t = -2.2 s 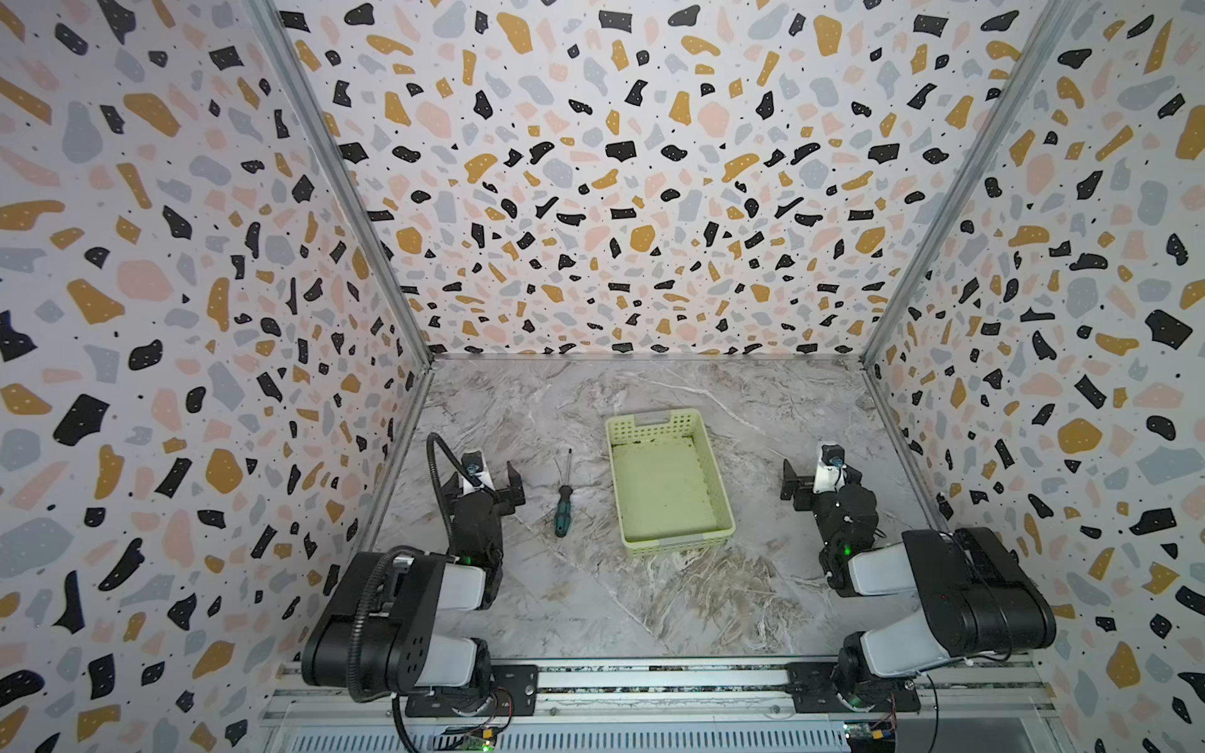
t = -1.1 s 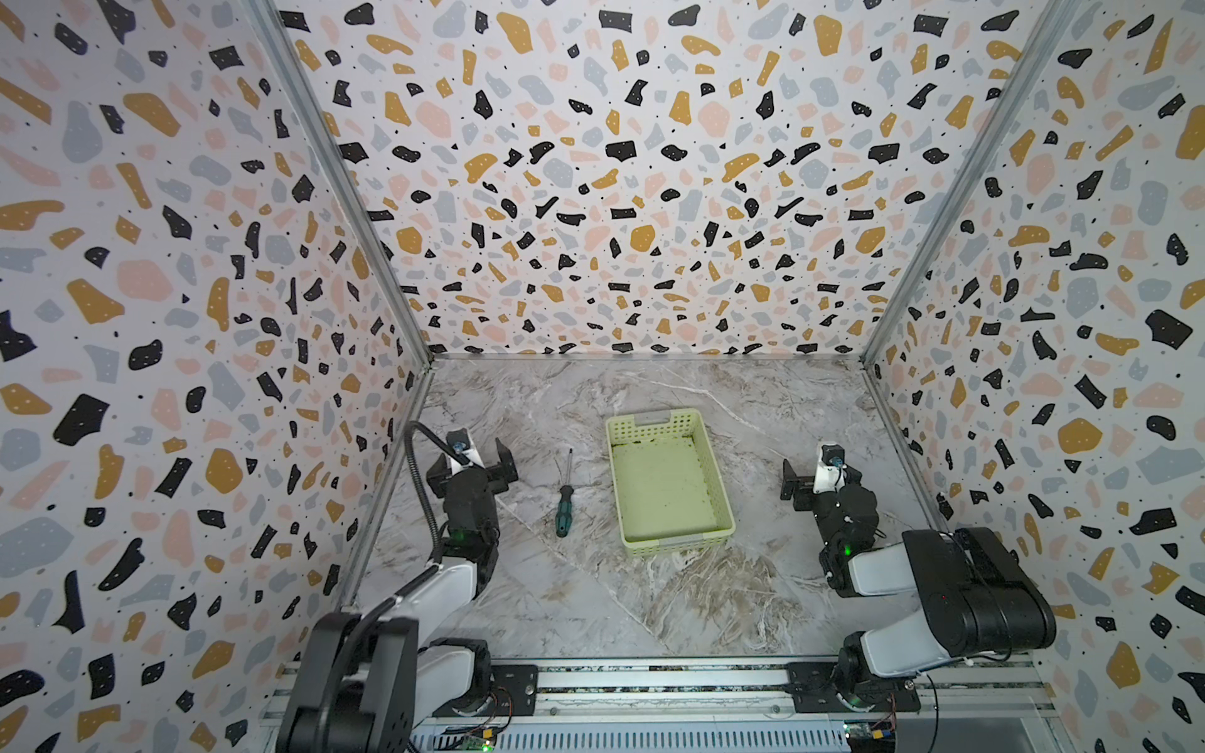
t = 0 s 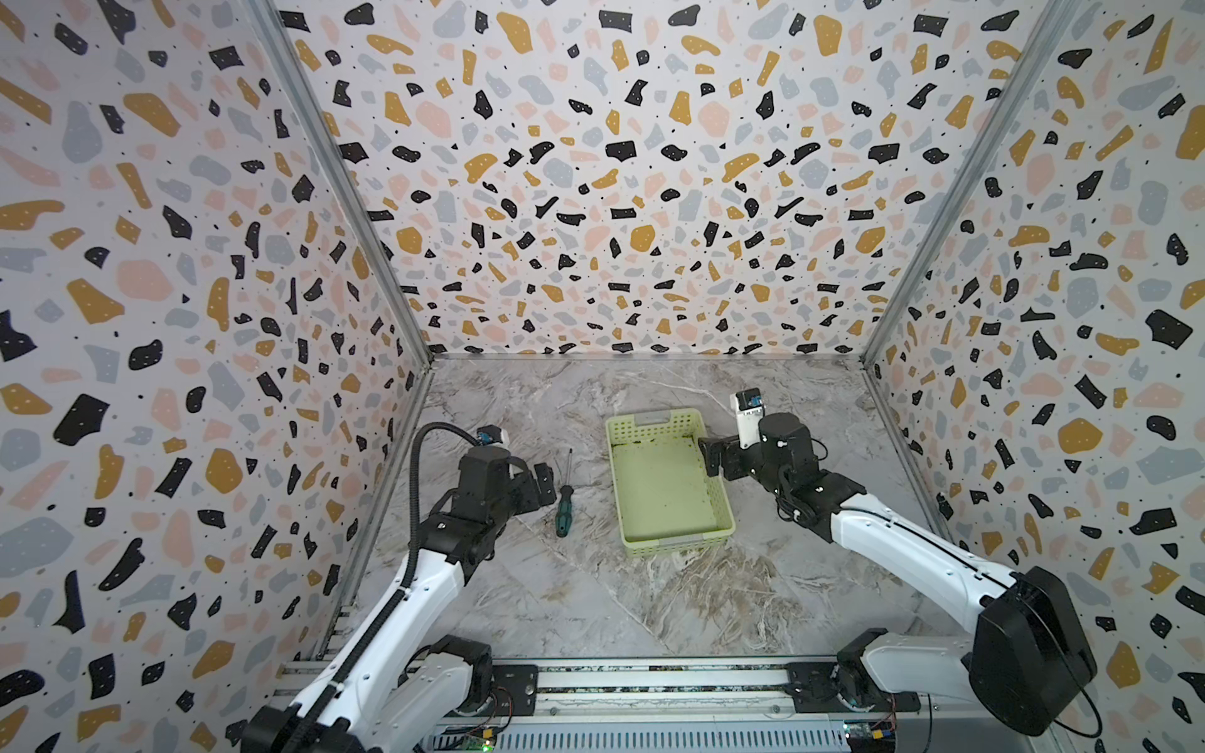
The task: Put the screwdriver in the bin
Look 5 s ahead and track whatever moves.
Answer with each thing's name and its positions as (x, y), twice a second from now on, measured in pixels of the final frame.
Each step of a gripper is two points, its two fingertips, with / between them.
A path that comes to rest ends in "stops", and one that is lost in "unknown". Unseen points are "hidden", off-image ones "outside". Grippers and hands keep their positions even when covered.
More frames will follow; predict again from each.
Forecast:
green-handled screwdriver: (565, 497) (565, 497) (565, 497) (565, 497) (565, 497) (566, 495) (575, 479) (606, 449) (665, 458) (670, 477) (670, 482)
left gripper: (505, 465)/(544, 463) (539, 501)/(574, 500) (550, 514)/(580, 514) (555, 516)/(577, 516) (559, 516)/(572, 516) (559, 514)/(572, 514) (567, 499)/(581, 499) (596, 469)/(611, 471) (655, 478)/(670, 479) (659, 493)/(677, 495) (657, 483)/(688, 486)
right gripper: (700, 441)/(747, 435) (729, 454)/(773, 451) (759, 462)/(800, 460) (770, 466)/(809, 465) (774, 468)/(814, 467) (774, 471)/(815, 469) (776, 473)/(815, 471) stops

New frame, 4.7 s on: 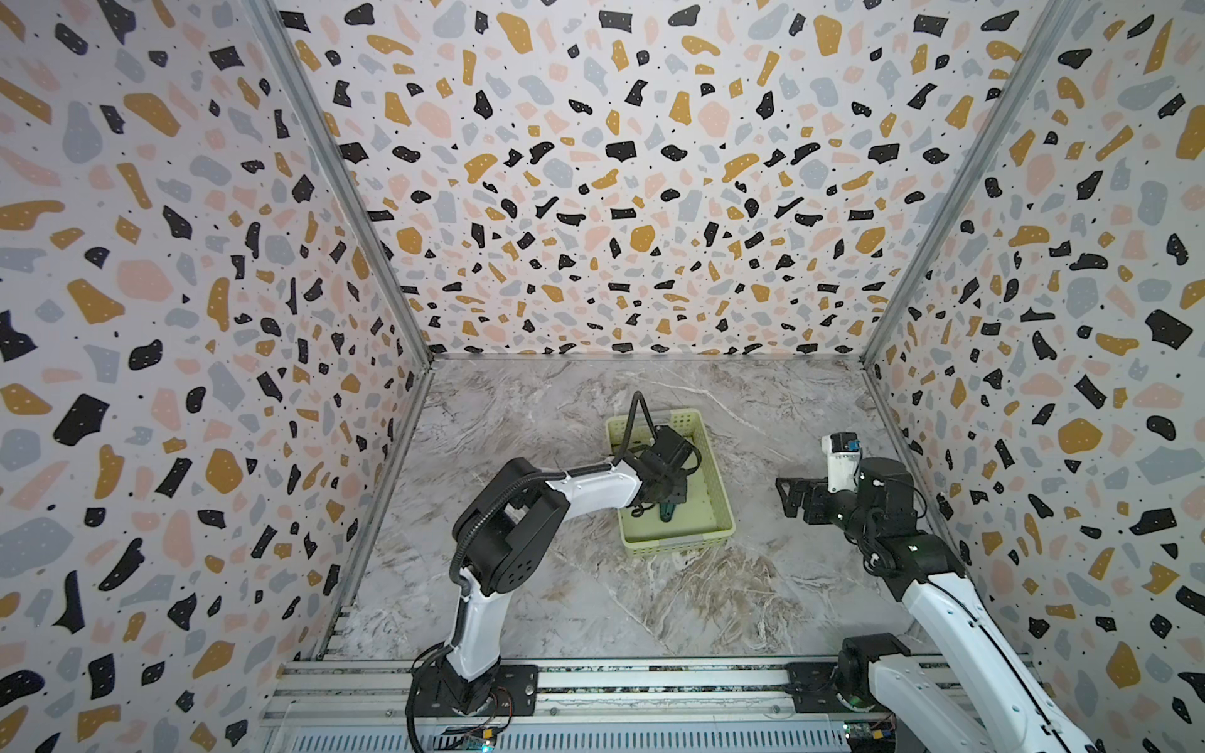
left gripper: (659, 497)/(678, 499) (656, 476)/(693, 479) (640, 449)/(684, 449) (580, 436)/(625, 432) (495, 438)/(552, 430) (467, 456)/(525, 443) (456, 472)/(513, 461) (453, 476)/(509, 465) (455, 469)/(511, 457) stops
right gripper: (776, 480)/(817, 478) (778, 480)/(818, 479) (783, 479)/(823, 479) (798, 466)/(843, 468) (811, 445)/(862, 452) (802, 451)/(856, 460) (796, 453)/(853, 461) stops

